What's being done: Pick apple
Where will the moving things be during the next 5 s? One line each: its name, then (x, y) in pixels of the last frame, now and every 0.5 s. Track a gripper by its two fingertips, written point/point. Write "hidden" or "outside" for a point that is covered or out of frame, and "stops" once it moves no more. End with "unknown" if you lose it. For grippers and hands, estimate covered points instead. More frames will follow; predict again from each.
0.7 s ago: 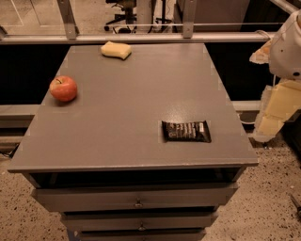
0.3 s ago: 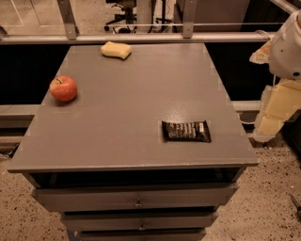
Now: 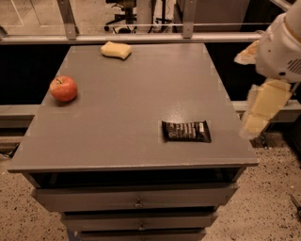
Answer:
red apple: (63, 88) (63, 88) (63, 88) (63, 88) (63, 88) (63, 88) (63, 88) (63, 88) (63, 88) (65, 85) (71, 74)
robot gripper with yellow fingers: (247, 136)/(237, 60) (191, 134)/(180, 65) (160, 128)/(150, 65) (142, 120)/(135, 61) (124, 112)/(119, 58) (110, 105)/(108, 55) (91, 105)/(91, 58) (74, 107)/(76, 64) (63, 109)/(66, 71) (62, 99)/(65, 74) (69, 88)/(71, 63)

